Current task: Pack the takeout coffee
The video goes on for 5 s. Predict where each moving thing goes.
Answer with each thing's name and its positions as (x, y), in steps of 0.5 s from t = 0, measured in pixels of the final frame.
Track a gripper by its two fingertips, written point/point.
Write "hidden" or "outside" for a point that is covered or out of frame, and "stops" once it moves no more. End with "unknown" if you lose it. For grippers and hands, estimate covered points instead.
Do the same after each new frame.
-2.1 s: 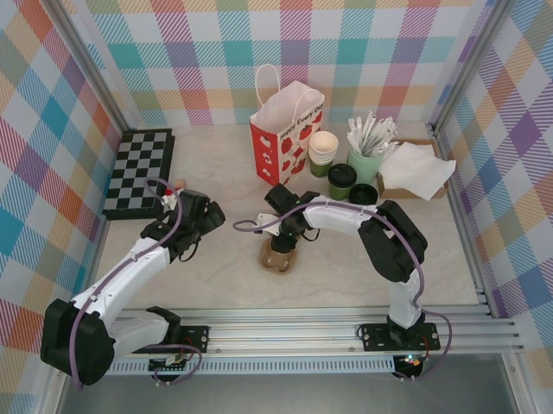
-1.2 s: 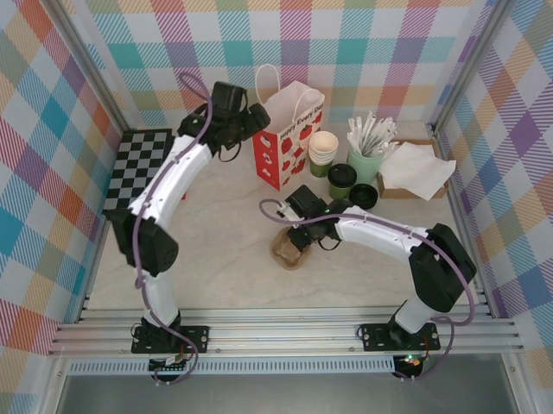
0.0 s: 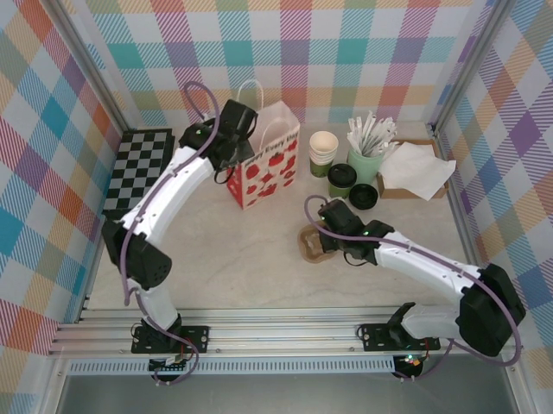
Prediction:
red and white paper bag: (263, 155) (259, 190) (289, 204) (295, 212) (294, 212) (294, 212) (294, 215) (296, 216) (301, 216) (304, 218) (305, 222)
brown pulp cup carrier: (317, 242) (340, 233) (361, 227) (364, 217) (363, 212) (355, 187) (322, 153) (299, 169) (299, 195) (299, 211) (299, 221)
robot's left gripper: (234, 153)/(234, 153) (227, 186)/(227, 186) (253, 203)/(255, 203) (230, 189)/(264, 190) (263, 149)/(282, 160) (283, 149)/(283, 149) (282, 156)/(282, 156) (278, 152)/(278, 152) (281, 150)/(281, 150) (278, 153)/(278, 153) (272, 152)/(272, 152)
robot's right gripper: (328, 232)/(330, 232) (353, 225)/(355, 225) (374, 223)/(376, 223) (377, 211)/(380, 211) (378, 212)/(380, 212) (373, 180)/(375, 180) (322, 146)/(324, 146) (298, 171)/(300, 172) (301, 193)/(302, 194) (310, 218)/(312, 218) (309, 219)/(311, 219)

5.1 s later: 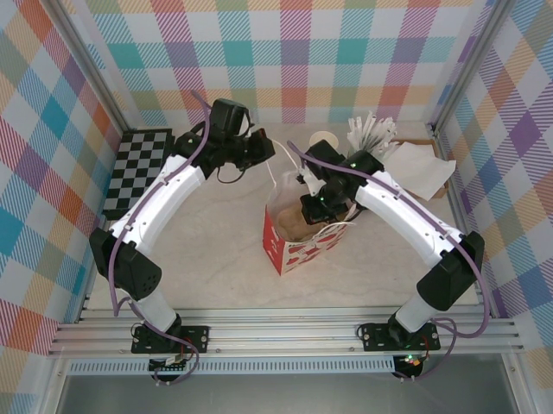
red and white paper bag: (305, 223) (305, 222) (306, 223) (305, 226) (304, 229) (304, 229) (304, 233) (309, 245) (309, 248) (301, 235) (301, 237)
brown pulp cup carrier: (299, 223) (296, 221) (294, 221) (293, 222) (293, 223) (293, 223) (291, 224) (288, 227) (287, 229) (284, 222) (284, 224)
robot's left gripper: (272, 151)/(272, 151) (280, 150)/(282, 149) (244, 166)/(265, 176) (275, 188)/(291, 209) (318, 201)/(327, 224) (323, 216)/(323, 216) (320, 212)/(320, 212) (317, 210)/(317, 210) (315, 223)/(315, 223) (309, 229)/(309, 229) (306, 217)/(306, 229)
robot's right gripper: (308, 220)/(310, 219) (305, 222)/(307, 221) (304, 220)/(306, 220) (302, 219)/(304, 219) (301, 220)/(303, 219) (301, 219)/(303, 219) (302, 224)/(305, 223) (301, 225)/(303, 225) (304, 231)/(306, 230) (293, 214)/(296, 214) (296, 224)/(299, 223)

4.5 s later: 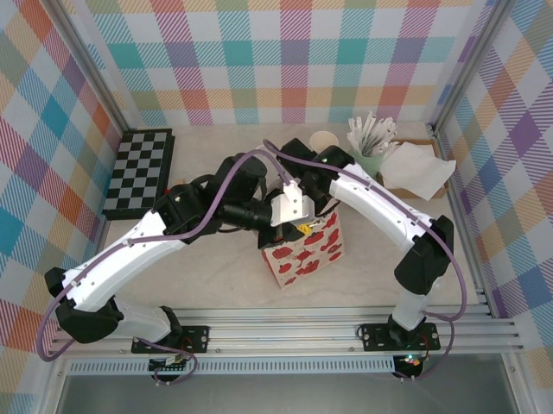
red and white paper bag: (301, 235) (301, 237) (302, 239) (299, 231) (298, 225) (297, 225) (297, 225) (299, 223) stops
robot's left gripper: (309, 229)/(309, 229) (306, 218)/(306, 229) (225, 157)/(256, 171) (258, 160)/(263, 160) (278, 147)/(278, 147) (279, 153)/(279, 153) (281, 153)/(281, 153) (289, 145)/(289, 145) (278, 149)/(278, 149) (271, 147)/(271, 147) (271, 149)/(271, 149)
robot's right gripper: (293, 214)/(296, 214) (297, 224)/(299, 224) (296, 221)/(298, 221) (297, 222)/(299, 221) (299, 225)/(301, 224) (298, 230)/(300, 229) (298, 233)/(300, 232) (299, 237)/(301, 236) (302, 236)/(304, 235) (304, 241)/(306, 240) (305, 250)/(307, 249)

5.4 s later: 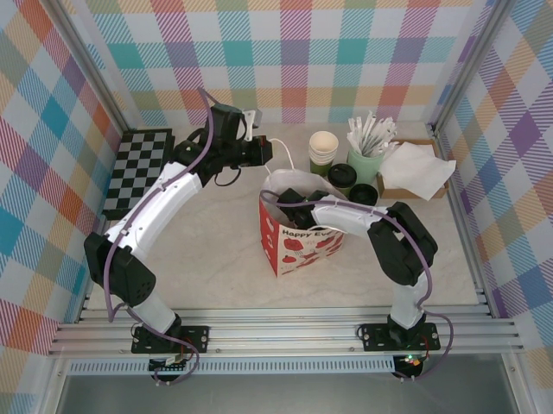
red and white paper bag: (301, 221) (300, 220) (304, 221) (303, 222) (304, 222) (306, 222) (307, 223) (309, 221) (310, 228) (312, 231) (291, 223)
robot's right gripper: (305, 250)/(308, 249) (297, 246)/(311, 242) (294, 236)/(307, 232) (302, 243)/(302, 243) (300, 246)/(301, 246) (305, 247)/(306, 247) (303, 249)/(305, 248) (304, 248)/(310, 246) (293, 228)/(308, 223) (286, 198)/(318, 192) (281, 174)/(313, 170)

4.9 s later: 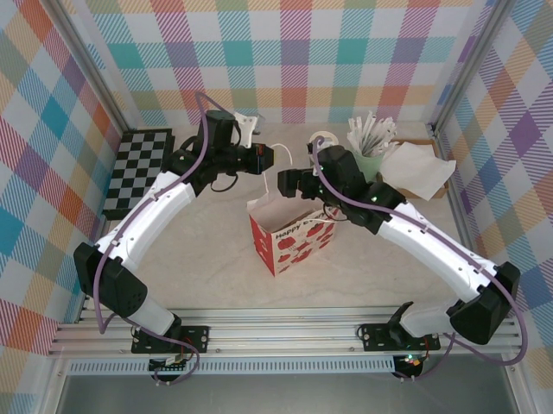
red and white paper bag: (291, 223) (292, 222) (293, 219) (291, 219) (288, 220) (286, 221) (285, 217) (281, 213) (279, 209) (279, 205) (278, 202)
brown pulp cup carrier: (291, 235) hidden (289, 235) hidden hidden hidden (288, 231) (281, 224) (276, 218) (276, 214) (276, 210)
robot's left gripper: (274, 156)/(274, 156) (272, 156)/(273, 156) (224, 181)/(251, 176) (233, 212)/(257, 203) (244, 212)/(252, 209) (246, 208)/(246, 208) (241, 203)/(244, 203) (215, 182)/(242, 177) (190, 173)/(224, 162) (188, 174)/(221, 162) (184, 175)/(217, 161)
robot's right gripper: (283, 176)/(316, 172) (299, 155)/(333, 155) (318, 176)/(329, 174) (325, 176)/(326, 176) (314, 187)/(339, 188) (303, 184)/(317, 171) (307, 185)/(308, 184) (314, 191)/(315, 191) (303, 191)/(304, 191) (297, 190)/(310, 190) (336, 161)/(370, 164)

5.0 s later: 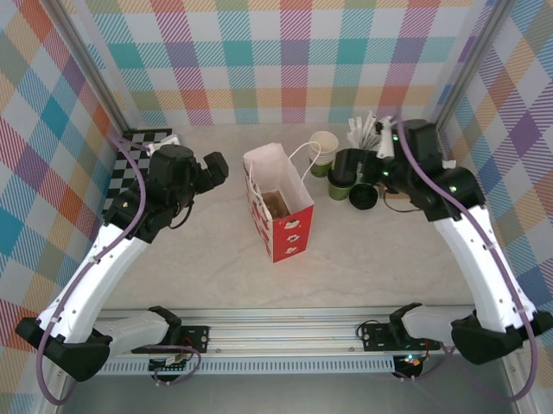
green coffee cup with black lid: (341, 181) (341, 181) (341, 181) (341, 181) (340, 182) (340, 182) (340, 183) (341, 189) (343, 198) (344, 227) (347, 235)
robot's left gripper: (184, 175)/(217, 161) (179, 181)/(211, 163) (172, 169)/(208, 159) (178, 173)/(214, 165) stops
robot's right gripper: (337, 161)/(372, 164) (345, 181)/(372, 195) (335, 172)/(361, 186) (333, 170)/(358, 182) (331, 169)/(354, 180) (329, 168)/(354, 181) (330, 172)/(353, 184) (332, 176)/(352, 186) (333, 188)/(354, 197) (334, 218)/(356, 224) (335, 226)/(360, 231)

